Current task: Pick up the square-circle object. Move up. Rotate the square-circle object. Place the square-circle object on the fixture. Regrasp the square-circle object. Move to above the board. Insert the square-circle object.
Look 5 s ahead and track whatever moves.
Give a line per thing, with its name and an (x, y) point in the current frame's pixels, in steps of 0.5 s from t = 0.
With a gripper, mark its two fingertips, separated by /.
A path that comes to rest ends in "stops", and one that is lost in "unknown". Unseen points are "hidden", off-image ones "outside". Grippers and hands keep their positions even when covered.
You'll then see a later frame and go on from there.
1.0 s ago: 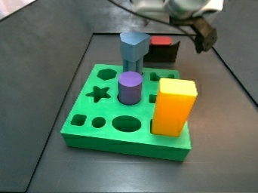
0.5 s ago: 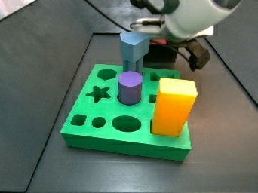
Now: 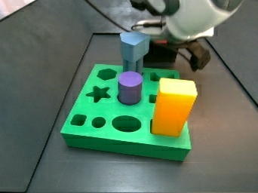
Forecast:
red two-pronged square-circle block: (160, 41) (158, 23) (159, 2) hidden hidden hidden hidden hidden (117, 2) (115, 10) (110, 26)
gripper: (164, 43)/(154, 43) (166, 22)/(155, 23) outside outside outside outside outside outside outside outside (137, 25)/(111, 23)

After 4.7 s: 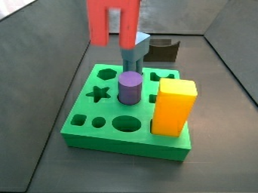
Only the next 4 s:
red two-pronged square-circle block: (114, 13) (108, 34) (102, 55) (95, 75) (85, 89) (78, 97) (79, 98) (84, 100) (85, 101)
gripper: outside (140, 38)/(115, 36) (117, 59)/(93, 58) (110, 74)/(86, 73) (97, 91)/(74, 89) (93, 98)/(71, 97) (93, 99)/(71, 97) (99, 100)/(77, 98) (100, 106)/(79, 104)

